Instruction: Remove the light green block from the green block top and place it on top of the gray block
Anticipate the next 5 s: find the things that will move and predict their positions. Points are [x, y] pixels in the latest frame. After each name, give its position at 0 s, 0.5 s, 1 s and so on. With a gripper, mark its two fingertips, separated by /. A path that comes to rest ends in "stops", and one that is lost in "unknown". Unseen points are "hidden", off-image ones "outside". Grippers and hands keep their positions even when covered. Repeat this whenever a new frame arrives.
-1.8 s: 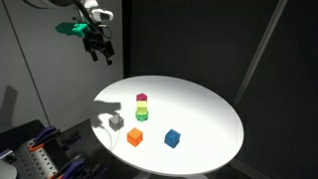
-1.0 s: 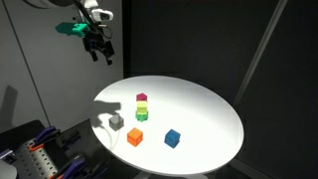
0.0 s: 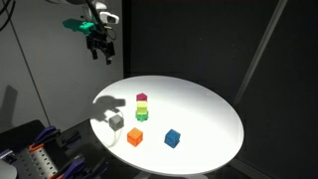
gripper: [108, 65]/[96, 60] [118, 68]/[106, 63] [128, 76]/[117, 71] [134, 84]/[124, 78] [135, 87]/[126, 81] [136, 87]/[126, 81] [143, 91]/[134, 84] [144, 93]/[137, 86] [143, 96]/[138, 88] [144, 99]/[139, 92] [146, 103]/[141, 95]

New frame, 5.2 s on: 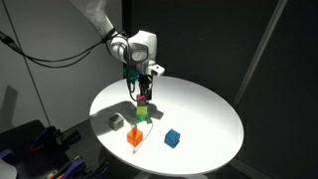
light green block: [142, 107] [142, 107] [142, 107] [142, 107] [142, 108] [142, 107] [141, 101] [138, 97] [134, 94] [129, 94] [125, 96]
gripper: [146, 104]/[142, 96] [147, 107]/[143, 99] [147, 108]/[143, 100] [146, 110]/[142, 101] [146, 111]/[143, 105] [145, 110]/[143, 105] [145, 103]/[142, 99] [142, 99]/[139, 95] [138, 97]/[135, 93] [133, 96]/[129, 92] [131, 96]/[125, 93]

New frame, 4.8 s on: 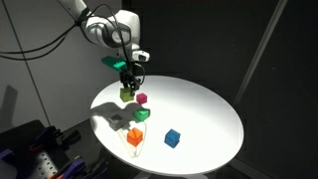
light green block: [127, 95] [123, 96] [122, 97] [121, 97] [119, 99] [116, 102] [115, 106] [113, 109] [112, 113] stops
gripper: [132, 96]/[127, 92] [129, 97]/[123, 94] [126, 98]/[120, 95] [126, 98]/[120, 95] [125, 99]/[119, 96] [122, 103]/[115, 100] [121, 106]/[114, 103] [117, 111]/[111, 108] [117, 114]/[111, 110] stops

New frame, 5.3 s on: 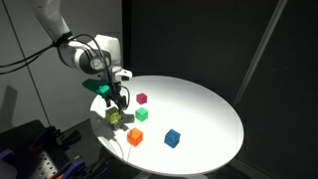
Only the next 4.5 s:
gripper: [121, 114]/[109, 107] [118, 112]/[107, 105] [116, 106]/[106, 99] [112, 102]/[101, 95] [111, 93]/[100, 86] [112, 82]/[100, 75] [110, 77]/[99, 71] [107, 77]/[96, 71] stops

